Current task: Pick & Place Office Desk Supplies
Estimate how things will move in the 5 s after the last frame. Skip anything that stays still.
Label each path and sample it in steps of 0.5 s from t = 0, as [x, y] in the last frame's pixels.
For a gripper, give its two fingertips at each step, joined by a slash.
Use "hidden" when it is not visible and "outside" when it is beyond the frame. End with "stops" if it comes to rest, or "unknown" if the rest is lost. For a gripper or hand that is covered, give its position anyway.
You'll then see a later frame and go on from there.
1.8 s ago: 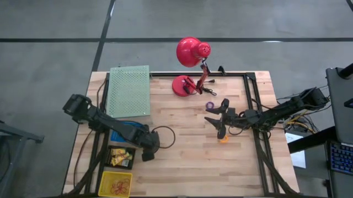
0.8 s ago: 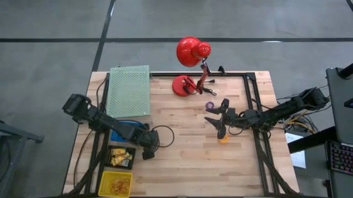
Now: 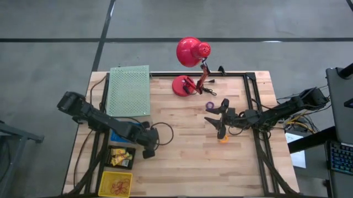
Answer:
robot's left gripper: [154, 141]/[155, 142] [147, 134]/[148, 136] [130, 129]/[131, 130] [125, 134]/[126, 134] [125, 135]/[127, 135] [125, 135]/[128, 136] [142, 124]/[144, 126] [161, 112]/[161, 117] [141, 102]/[141, 106] [138, 104]/[138, 108] [139, 104]/[139, 108]
robot's right gripper: [204, 117]/[205, 111] [204, 117]/[205, 111] [204, 117]/[205, 111] [204, 117]/[205, 111] [204, 117]/[205, 111] [204, 117]/[205, 111] [204, 117]/[205, 111] [204, 117]/[205, 111] [204, 117]/[205, 111] [203, 117]/[203, 111] [213, 108]/[218, 104]

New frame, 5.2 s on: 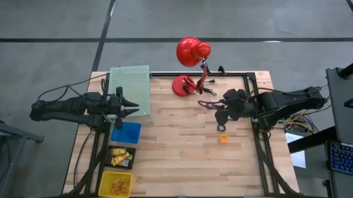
robot's right gripper: [214, 106]/[219, 102] [212, 104]/[216, 100] [212, 104]/[217, 99] [212, 104]/[216, 99] [208, 112]/[212, 107] [207, 113]/[211, 108] [207, 111]/[211, 107] [208, 109]/[211, 105] [208, 116]/[211, 111] [207, 111]/[210, 107] [208, 109]/[211, 104]

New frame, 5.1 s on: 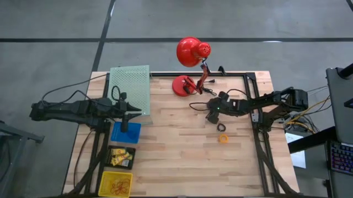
purple spiral hair tie: hidden hidden hidden hidden [207, 107] [196, 122] [189, 133] [170, 140] [154, 145] stops
robot's right gripper: [208, 108]/[210, 103] [207, 108]/[209, 103] [207, 108]/[209, 104] [209, 105]/[209, 105] [207, 107]/[207, 107] [199, 122]/[199, 121] [192, 133]/[191, 133] [174, 140]/[174, 140] [156, 146]/[156, 145] [153, 144]/[153, 143] [153, 144]/[153, 144]

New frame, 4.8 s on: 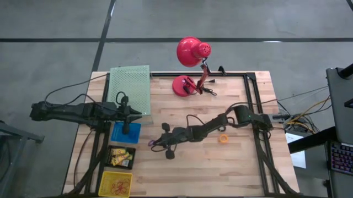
robot's left gripper: [142, 114]/[142, 118] [145, 113]/[145, 117] [144, 114]/[144, 118] [144, 114]/[144, 118] [144, 114]/[144, 118] [144, 113]/[145, 116] [143, 114]/[143, 118] [150, 126]/[150, 130] stops
robot's right gripper: [153, 144]/[153, 143] [153, 145]/[153, 143] [153, 146]/[153, 142] [154, 143]/[153, 139] [170, 134]/[170, 130] [186, 125]/[186, 122] [190, 121]/[190, 118] [196, 119]/[196, 116] stops

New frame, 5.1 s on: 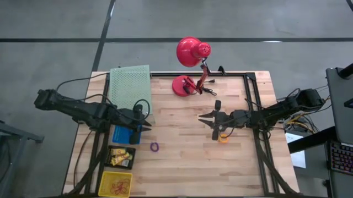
robot's left gripper: [151, 126]/[151, 130] [154, 126]/[154, 130] [153, 134]/[153, 137] [155, 138]/[155, 141] [152, 140]/[154, 143] [153, 139]/[156, 147] [153, 142]/[155, 149] [153, 142]/[154, 147] [154, 143]/[154, 145] [155, 143]/[155, 145] [155, 139]/[156, 140]

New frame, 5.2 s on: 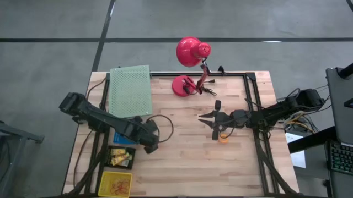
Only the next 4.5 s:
robot's left gripper: [150, 134]/[150, 135] [134, 129]/[135, 130] [127, 132]/[128, 132] [126, 132]/[130, 133] [128, 133]/[132, 134] [150, 122]/[152, 127] [159, 121]/[160, 127] stops

